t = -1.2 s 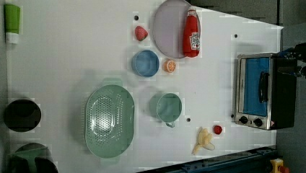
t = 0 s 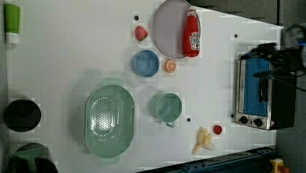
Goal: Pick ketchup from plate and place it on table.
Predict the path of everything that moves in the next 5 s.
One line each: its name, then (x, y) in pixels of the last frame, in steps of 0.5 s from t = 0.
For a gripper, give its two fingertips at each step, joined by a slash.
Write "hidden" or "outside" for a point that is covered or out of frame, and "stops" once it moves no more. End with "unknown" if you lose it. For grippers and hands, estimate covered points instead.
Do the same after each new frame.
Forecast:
red ketchup bottle: (192, 34) (192, 34) (192, 34) (192, 34) (191, 32) (191, 31) (217, 32) (246, 33) (276, 35) (270, 63) (236, 83)
black robot gripper: (240, 58)/(253, 75) (209, 59)/(224, 67) (198, 49)/(213, 55) (189, 41)/(203, 45) (178, 42)/(191, 44) (180, 37)/(189, 38) (204, 37)/(212, 39) (232, 37)/(239, 40) (259, 38)/(266, 41) (255, 66)/(263, 69) (224, 85)/(232, 87)

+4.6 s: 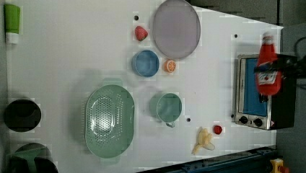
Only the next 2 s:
red ketchup bottle: (268, 67) (232, 84) (217, 87) (203, 87) (199, 89)
black robot gripper: (254, 70)/(262, 73) (220, 87)/(229, 88) (207, 90)/(216, 91) (202, 88)/(215, 93) (224, 71)/(239, 80)

